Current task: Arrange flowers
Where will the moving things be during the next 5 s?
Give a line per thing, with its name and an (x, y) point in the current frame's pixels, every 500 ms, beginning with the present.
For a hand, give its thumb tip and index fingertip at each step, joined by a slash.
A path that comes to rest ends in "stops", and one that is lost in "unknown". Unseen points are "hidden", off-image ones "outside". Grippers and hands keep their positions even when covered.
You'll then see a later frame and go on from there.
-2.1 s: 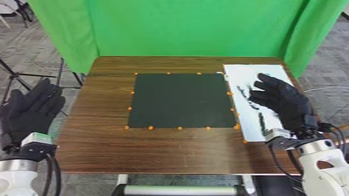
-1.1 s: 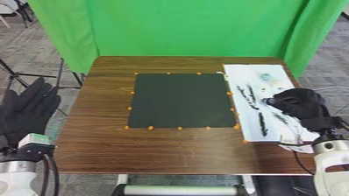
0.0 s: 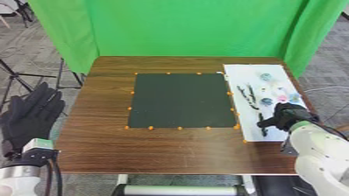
dark green leafy stem: (262, 124) (262, 124) (262, 124) (261, 125) hidden hidden hidden (184, 110) hidden hidden (154, 117)
left hand: (15, 97)/(45, 83) (21, 95)/(51, 82) (22, 98)/(52, 84) (7, 96)/(42, 83) (9, 97)/(43, 83) (6, 100)/(39, 86) (3, 103)/(36, 89) (0, 107)/(32, 92) (14, 99)/(48, 86) (28, 93)/(60, 82) (36, 91)/(67, 82)
right hand: (258, 125)/(275, 111) (258, 127)/(273, 113) (256, 129)/(262, 115) (257, 128)/(257, 120) (262, 130)/(269, 122) (236, 122)/(242, 114) (211, 114)/(215, 106) (185, 107)/(189, 98) (161, 119)/(162, 108) (155, 122)/(156, 112) (153, 122)/(155, 112)

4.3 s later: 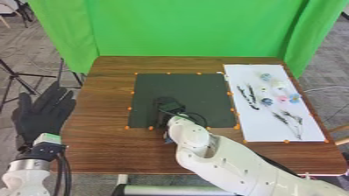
branching green sprig: (289, 124) (289, 124) (289, 124) (289, 124) (289, 124) (289, 124) hidden (290, 123) (295, 121) (300, 120) (261, 107)
left hand: (24, 94)/(57, 82) (35, 92)/(65, 82) (39, 90)/(69, 81) (39, 91)/(69, 82) (27, 98)/(59, 87) (15, 103)/(49, 91) (6, 104)/(41, 92) (4, 106)/(39, 94) (3, 106)/(38, 95) (2, 106)/(37, 96) (8, 105)/(42, 96)
right hand: (156, 122)/(156, 112) (154, 122)/(155, 113) (153, 121)/(154, 112) (151, 123)/(154, 112) (176, 108)/(183, 96) (209, 96)/(221, 83) (266, 100)/(282, 87) (284, 113)/(297, 102) (291, 118)/(302, 109) (299, 122)/(307, 116) (261, 112)/(268, 106)

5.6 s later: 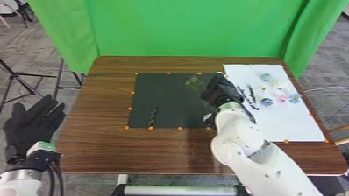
branching green sprig: (200, 89) (191, 105) (180, 113) (175, 113) stops
left hand: (17, 103)/(49, 95) (28, 103)/(57, 96) (39, 101)/(67, 95) (43, 101)/(71, 95) (41, 103)/(69, 96) (39, 103)/(68, 96) (40, 103)/(68, 97) (39, 105)/(67, 98) (36, 106)/(65, 99) (38, 106)/(67, 98) (40, 105)/(69, 97)
right hand: (202, 96)/(209, 88) (191, 114)/(197, 105) (182, 120)/(187, 111) (178, 118)/(184, 110) (178, 116)/(185, 108) (177, 115)/(187, 106) (176, 116)/(185, 108) (180, 114)/(192, 104) (196, 104)/(212, 92) (214, 102)/(228, 90) (232, 99)/(244, 87)

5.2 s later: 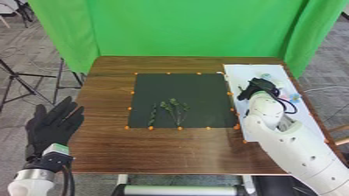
forked dark green stem: (248, 97) (253, 96) (251, 97) (230, 96) (220, 103) (210, 109) (204, 113) stops
left hand: (40, 105)/(70, 97) (41, 107)/(70, 98) (41, 107)/(70, 99) (41, 106)/(70, 99) (42, 107)/(71, 98) (42, 107)/(71, 98) (40, 106)/(70, 96) (35, 101)/(67, 92) (31, 98)/(64, 89) (32, 98)/(62, 87) (30, 99)/(61, 88)
right hand: (239, 98)/(250, 86) (249, 99)/(251, 90) (250, 100)/(254, 93) (225, 96)/(228, 87) (216, 103)/(219, 94) (207, 109)/(210, 101) (213, 111)/(216, 102) (240, 108)/(245, 97) (263, 106)/(267, 94) (266, 108)/(267, 98) (266, 108)/(268, 99)

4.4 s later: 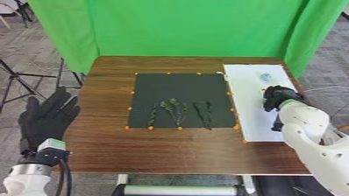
dusty blue flower: (268, 103) (268, 105) (254, 101) (200, 97) (152, 101) (142, 107) (141, 112) (142, 114) stops
left hand: (32, 97)/(63, 87) (32, 99)/(62, 88) (23, 98)/(59, 87) (22, 98)/(58, 89) (30, 95)/(63, 87) (37, 92)/(66, 83) (40, 91)/(66, 81) (40, 90)/(65, 81) (34, 95)/(61, 85) (30, 97)/(58, 87) (30, 98)/(57, 87)
right hand: (266, 108)/(266, 97) (268, 109)/(271, 100) (255, 104)/(257, 95) (202, 101)/(203, 91) (155, 103)/(152, 93) (144, 108)/(138, 98) (142, 112)/(136, 103) (146, 111)/(143, 99) (195, 93)/(194, 78) (251, 92)/(255, 79) (276, 100)/(281, 89)

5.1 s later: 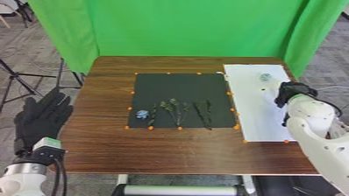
left hand: (30, 98)/(57, 87) (30, 99)/(57, 89) (30, 101)/(57, 90) (39, 99)/(64, 90) (46, 96)/(72, 87) (53, 92)/(79, 84) (54, 91)/(80, 83) (55, 91)/(81, 83) (55, 93)/(81, 85) (53, 95)/(78, 87) (46, 97)/(72, 90)
right hand: (276, 102)/(281, 92) (281, 105)/(284, 96) (261, 86)/(262, 77) (194, 79)/(192, 69) (168, 85)/(165, 75) (153, 94)/(149, 83) (154, 97)/(151, 87) (155, 99)/(153, 90) (155, 100)/(154, 90) (160, 96)/(161, 83) (181, 77)/(187, 60)

